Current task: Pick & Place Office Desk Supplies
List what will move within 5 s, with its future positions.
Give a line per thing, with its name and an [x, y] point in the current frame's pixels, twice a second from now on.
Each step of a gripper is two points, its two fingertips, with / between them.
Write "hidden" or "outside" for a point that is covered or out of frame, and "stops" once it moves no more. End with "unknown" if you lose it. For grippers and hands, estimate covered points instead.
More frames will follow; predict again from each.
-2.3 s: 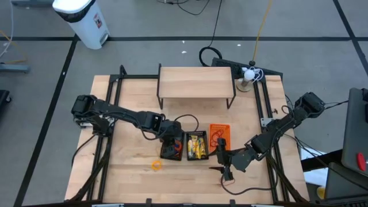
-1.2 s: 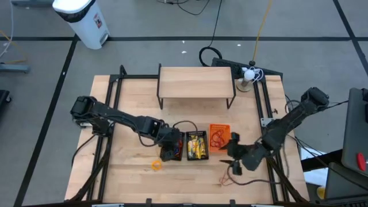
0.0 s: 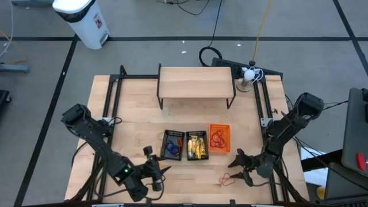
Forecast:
robot's left gripper: [169, 159]/[171, 167] [172, 156]/[174, 163] [172, 161]/[174, 169] [170, 167]/[172, 174] [170, 168]/[172, 176] [172, 170]/[173, 177] stops
robot's right gripper: [230, 176]/[228, 167] [230, 180]/[228, 171] [231, 181]/[228, 172] [233, 180]/[230, 171] [230, 178]/[228, 169] [227, 183]/[224, 174] [227, 180]/[225, 172] [227, 176]/[226, 171] [226, 171]/[226, 171] [224, 171]/[224, 171] [222, 170]/[222, 170]

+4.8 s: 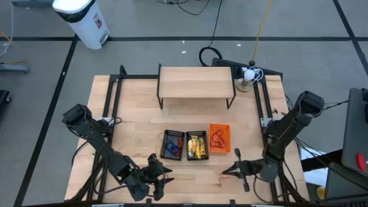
red rubber bands: [223, 178] [220, 171] [218, 152] [217, 144] [217, 140] stops
robot's left gripper: [173, 172]/[174, 179] [173, 172]/[175, 179] [174, 175]/[175, 182] [174, 175]/[174, 183] [175, 172]/[176, 180] [176, 170]/[178, 177] [184, 161]/[185, 169] [158, 157]/[161, 163] [151, 162]/[154, 168] [148, 159]/[151, 165] [151, 160]/[154, 165]
robot's right gripper: [223, 173]/[223, 173] [221, 164]/[221, 164] [215, 149]/[215, 149] [217, 139]/[217, 139] [219, 133]/[219, 133] [219, 134]/[220, 134] [219, 142]/[221, 135] [220, 155]/[219, 144] [216, 148]/[216, 138] [219, 153]/[218, 143] [219, 153]/[218, 143]

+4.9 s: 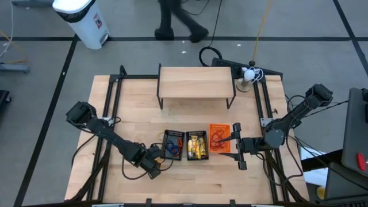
orange plastic ring clip: [159, 161] [159, 161] [160, 161] [160, 161] [165, 155] [172, 148] [173, 144] [173, 142] stops
robot's left gripper: [152, 160]/[154, 165] [150, 159]/[154, 164] [152, 163]/[154, 165] [154, 165]/[154, 165] [156, 161]/[156, 161] [170, 147]/[170, 147] [171, 139]/[172, 141] [170, 141]/[171, 145] [153, 147]/[155, 152] [153, 151]/[155, 155] [153, 147]/[155, 150]

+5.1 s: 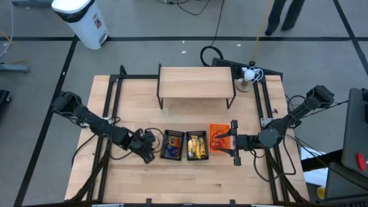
yellow rubber band: [159, 151] [159, 151] [159, 151] [159, 150] [157, 148] [160, 137] [167, 133] [176, 131] [181, 126] [190, 126] [194, 127]
robot's left gripper: [153, 146]/[155, 150] [157, 146]/[157, 151] [156, 149]/[157, 153] [157, 149]/[157, 149] [156, 146]/[156, 147] [159, 134]/[159, 134] [168, 133]/[168, 133] [177, 128]/[177, 128] [181, 122]/[181, 122] [189, 122]/[189, 122] [199, 127]/[199, 127]
robot's right gripper: [215, 148]/[214, 138] [215, 148]/[214, 139] [215, 148]/[214, 139] [215, 148]/[214, 138] [214, 146]/[214, 136] [212, 141]/[212, 131] [209, 144]/[208, 134] [197, 136]/[197, 128] [195, 128]/[195, 119] [192, 129]/[192, 121] [189, 133]/[189, 125]

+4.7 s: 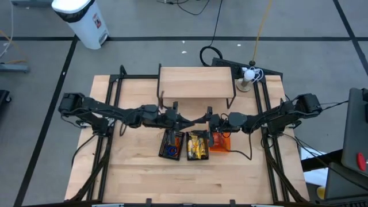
yellow rubber band: [195, 127] [194, 127] [193, 127] [195, 127] [207, 129] [215, 131] [217, 135] [217, 136] stops
robot's left gripper: [194, 124]/[194, 124] [198, 127]/[198, 127] [194, 125]/[194, 125] [189, 126]/[189, 127] [188, 123]/[188, 130] [187, 117]/[189, 125] [187, 116]/[189, 124] [187, 116]/[189, 124] [184, 114]/[185, 123] [176, 99]/[179, 106] [156, 117]/[157, 124]
robot's right gripper: [191, 130]/[191, 122] [189, 131]/[189, 126] [190, 129]/[190, 129] [194, 127]/[194, 127] [203, 125]/[203, 125] [216, 128]/[216, 128] [219, 130]/[219, 130] [217, 133]/[219, 129] [210, 124]/[211, 118] [211, 104]/[215, 98] [211, 100]/[214, 93]

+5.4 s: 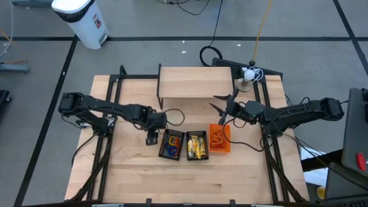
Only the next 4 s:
robot's left gripper: [157, 128]/[157, 135] [158, 136]/[158, 142] [158, 136]/[158, 143] [158, 135]/[158, 135] [154, 128]/[154, 128] [156, 132]/[156, 136] [157, 131]/[157, 138] [157, 133]/[157, 140] [158, 134]/[157, 142]

